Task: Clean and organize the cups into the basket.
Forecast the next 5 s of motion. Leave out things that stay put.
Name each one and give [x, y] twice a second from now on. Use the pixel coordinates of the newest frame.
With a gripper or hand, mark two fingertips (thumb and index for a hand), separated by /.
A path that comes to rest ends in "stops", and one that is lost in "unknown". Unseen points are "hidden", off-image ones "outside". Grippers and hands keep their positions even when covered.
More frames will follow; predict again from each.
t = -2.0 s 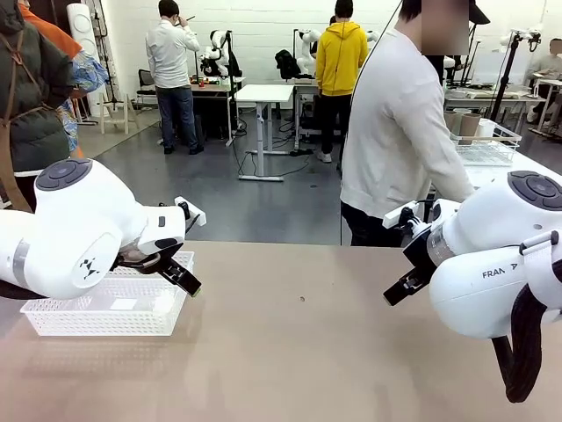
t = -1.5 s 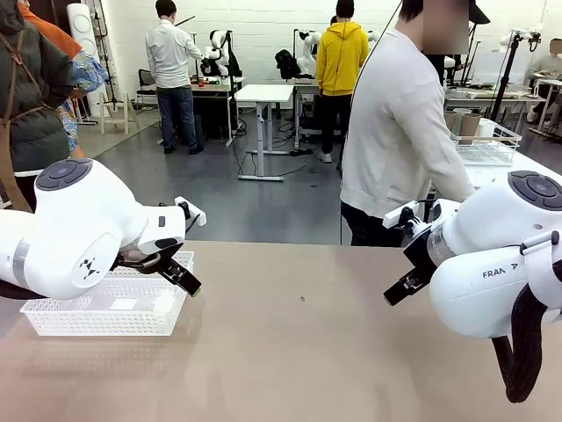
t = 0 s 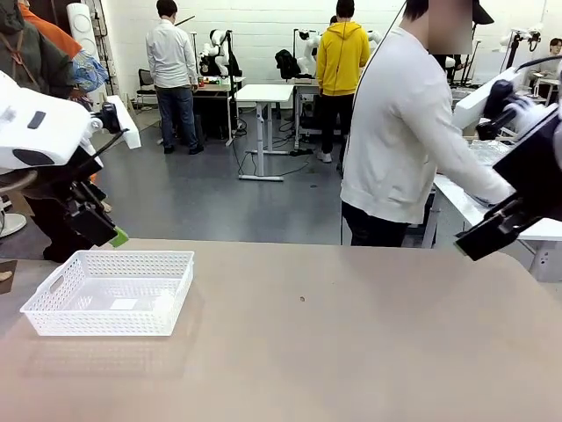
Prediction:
brown cup: hidden hidden hidden hidden hidden hidden [479, 99] [487, 109] [493, 118] [493, 121] [494, 123]
blue towel: [497, 195] [496, 193] [486, 171] [487, 132] [486, 122] [486, 120] [490, 125] [489, 135] [487, 143] stops
hand on the left: outside outside outside [490, 89]/[497, 80] outside outside [471, 94]/[479, 86] outside outside outside outside
hand on the right: outside outside [515, 128]/[523, 131] [510, 118]/[515, 115] [484, 128]/[491, 126] [488, 120]/[496, 116] [485, 116]/[493, 111] [488, 122]/[496, 120] [490, 128]/[499, 127] [490, 131]/[499, 131] [490, 134]/[499, 134]
robot's left gripper: [120, 239]/[101, 201] [131, 237]/[113, 208] [72, 211]/[79, 218] [28, 188]/[39, 228] outside outside stops
robot's right gripper: [511, 206]/[463, 244] [487, 216]/[444, 241] [539, 231]/[535, 221] outside outside outside outside stops

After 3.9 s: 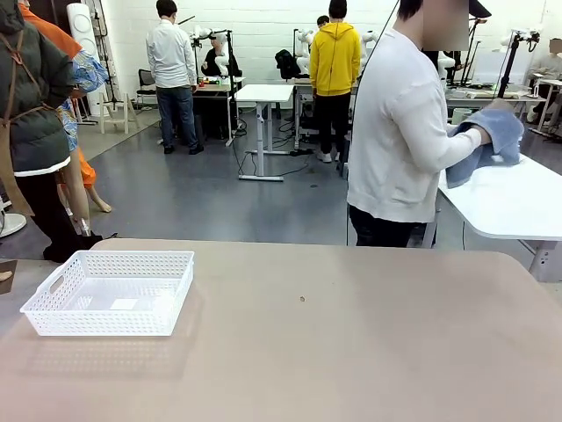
brown cup: [493, 117] [493, 120] [493, 123] [497, 121] [501, 119] [497, 119] hidden [481, 124] [480, 130] [480, 134] [470, 179]
blue towel: [487, 143] [486, 144] [485, 145] [486, 146] [487, 148] [497, 136] [496, 139] [483, 149] [485, 162] [496, 184] [499, 188]
hand on the left: outside outside outside outside [493, 112]/[501, 108] outside [477, 116]/[484, 112] [482, 115]/[491, 111] outside [471, 134]/[478, 135] [475, 145]/[485, 146]
hand on the right: [490, 127]/[499, 127] [490, 131]/[499, 130] [490, 134]/[499, 134] [491, 135]/[501, 135] [493, 136]/[502, 135] [500, 119]/[507, 121] [499, 116]/[507, 117] [488, 124]/[495, 128] [486, 140]/[493, 142] [501, 168]/[507, 164] [480, 205]/[483, 207]

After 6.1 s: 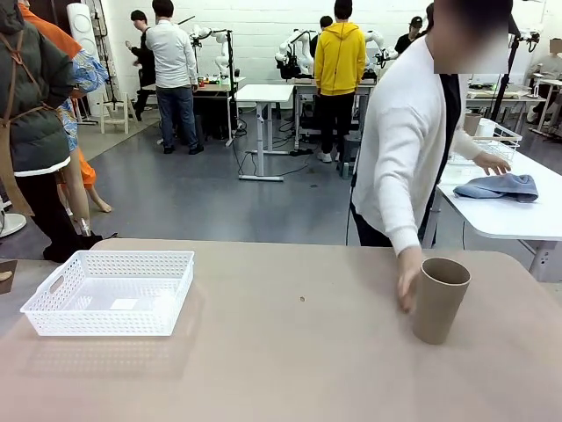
brown cup: [470, 128] [470, 128] hidden hidden hidden [492, 104] [504, 124] stops
blue towel: [499, 187] [500, 188] [499, 169] [502, 136] [507, 121] [507, 120] [505, 141] [501, 144] [497, 141] [497, 144] [508, 143]
hand on the left: [488, 173]/[504, 174] outside [475, 116]/[482, 113] outside outside [488, 97]/[495, 89] [498, 116]/[508, 111] stops
hand on the right: [415, 288]/[407, 310] [478, 220]/[481, 225] [494, 166]/[501, 168] [494, 131]/[501, 135] [500, 119]/[508, 121] [499, 118]/[508, 118] [496, 132]/[506, 133] stops
robot's left gripper: outside outside outside [37, 242]/outside [41, 270]/outside [41, 270]/outside [37, 277]/outside [42, 287]/[0, 283] [39, 286]/outside stops
robot's right gripper: outside outside outside outside outside outside outside [516, 297]/[549, 331] [487, 304]/[518, 335] [463, 289]/[483, 316] [464, 288]/[483, 315]

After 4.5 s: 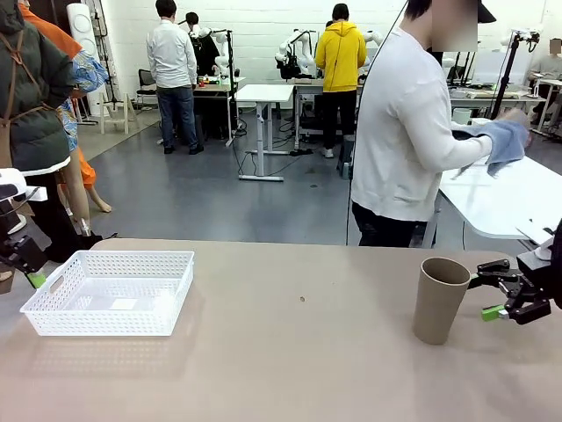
brown cup: [511, 123] [508, 122] [508, 121] [509, 124] [509, 126] [508, 124] [510, 124] [507, 121] hidden hidden [487, 130]
blue towel: [497, 144] [508, 143] [499, 141] [508, 146] [507, 148] [499, 145] [499, 146] [498, 143] [502, 139] [509, 136] [496, 145]
hand on the left: [499, 119]/[509, 113] [497, 116]/[507, 110] [499, 116]/[508, 110] [501, 118]/[513, 112] [501, 120]/[513, 114] [497, 118]/[508, 112] [500, 118]/[511, 113] [495, 117]/[505, 111] [487, 119]/[495, 112] [479, 121]/[485, 113] [484, 121]/[493, 115]
hand on the right: [494, 134]/[505, 134] [498, 132]/[508, 131] [496, 131]/[507, 130] [495, 133]/[506, 133] [495, 136]/[505, 135] [495, 136]/[505, 135] [494, 135]/[505, 134] [492, 132]/[503, 131] [498, 126]/[507, 127] [505, 120]/[514, 124] [491, 125]/[499, 130]
robot's left gripper: [37, 285]/outside [37, 285]/outside [37, 285]/outside [45, 285]/[5, 280] [62, 289]/[25, 282] [63, 304]/[26, 298] [60, 311]/[23, 306] stops
robot's right gripper: [463, 289]/[483, 316] [464, 288]/[483, 315] [463, 289]/[482, 316] [456, 296]/[476, 323] [457, 295]/[476, 322] [449, 290]/[465, 317] [439, 282]/[453, 309] [438, 285]/[452, 312] [438, 289]/[457, 316] [435, 293]/[458, 321] [416, 304]/[438, 333]

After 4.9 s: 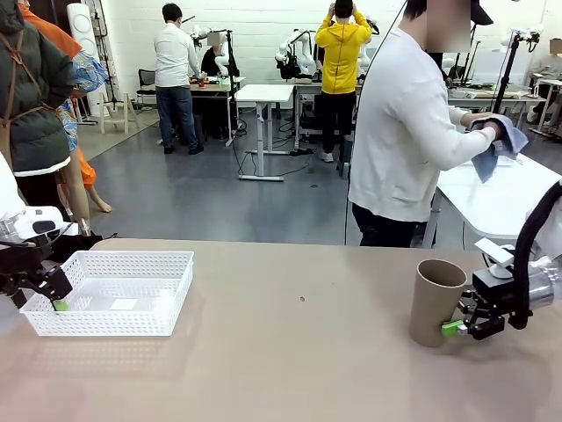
white perforated basket: [115, 295] [114, 295] [113, 295] [116, 295] [120, 301] [122, 301] [136, 297] [161, 297] [194, 293] [232, 295] [261, 300]
brown cup: [436, 302] [432, 302] [432, 302] [430, 302] [430, 302] [431, 302] [452, 270] [507, 204] [522, 178] stops
brown cup: [487, 129] [486, 134] [483, 134] [482, 134] [481, 134] hidden hidden hidden [486, 121] [502, 114] hidden
blue towel: [498, 143] [491, 154] [487, 152] [488, 153] [490, 153] [488, 140] [486, 135] [482, 133] [486, 137] [489, 133] [492, 130]
hand on the left: [483, 120]/[493, 113] [486, 127]/[496, 123] [481, 126]/[492, 123] [480, 126]/[491, 123] [477, 128]/[484, 125] outside outside outside [465, 119]/[472, 113] outside outside
hand on the right: [493, 123]/[501, 128] [486, 134]/[494, 137] [482, 131]/[491, 134] [482, 132]/[491, 134] [483, 133]/[492, 135] [484, 130]/[493, 132] [480, 126]/[489, 127] [477, 122]/[486, 123] [482, 128]/[492, 127] stops
robot's left gripper: [59, 312]/[22, 307] [59, 314]/[21, 309] [50, 318]/[34, 316] [45, 314]/[43, 314] [45, 314]/[42, 314] [44, 314]/[43, 314] [58, 311]/[56, 311] [87, 309]/[84, 309] [124, 306]/[121, 306] [162, 306]/[160, 305] [196, 315]/[193, 315]
robot's right gripper: [420, 302]/[443, 330] [407, 308]/[429, 337] [406, 310]/[423, 333] [408, 318]/[415, 327] [409, 322]/[411, 324] [407, 316]/[417, 329] [424, 282]/[440, 307] [475, 216]/[491, 240] [494, 191]/[506, 212] [491, 194]/[504, 216] [491, 194]/[504, 216]

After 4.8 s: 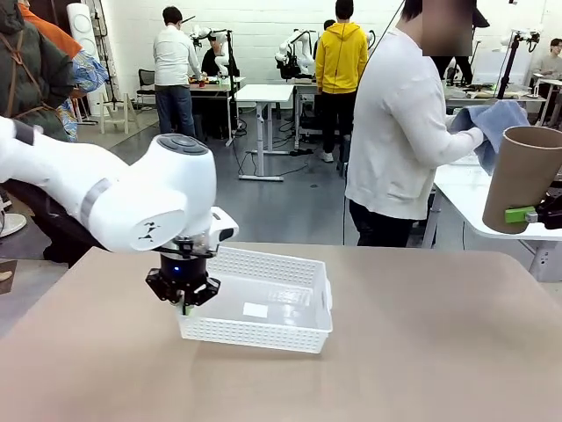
white perforated basket: [254, 300] [271, 302] stops
brown cup: [522, 178] [522, 178] [522, 178] [431, 201] [349, 231] [323, 256] [317, 258] [307, 275] [299, 283] [295, 285] [291, 296]
brown cup: hidden hidden [476, 126] hidden hidden hidden [501, 127] hidden hidden hidden hidden
blue towel: [492, 130] [493, 129] [479, 143] [492, 144] [501, 147] [496, 145] [485, 150] [486, 151] [486, 151] [483, 149] hidden
robot's left gripper: [183, 312]/[181, 312] [203, 314]/[200, 313] stops
robot's right gripper: [491, 194]/[504, 216] [491, 194]/[504, 216] [491, 194]/[504, 216] [437, 176]/[448, 198] [361, 245]/[368, 263] [335, 273]/[342, 288] [332, 272]/[340, 287] [321, 284]/[330, 300] [312, 299]/[320, 316] [307, 293]/[311, 311] [303, 307]/[308, 327]

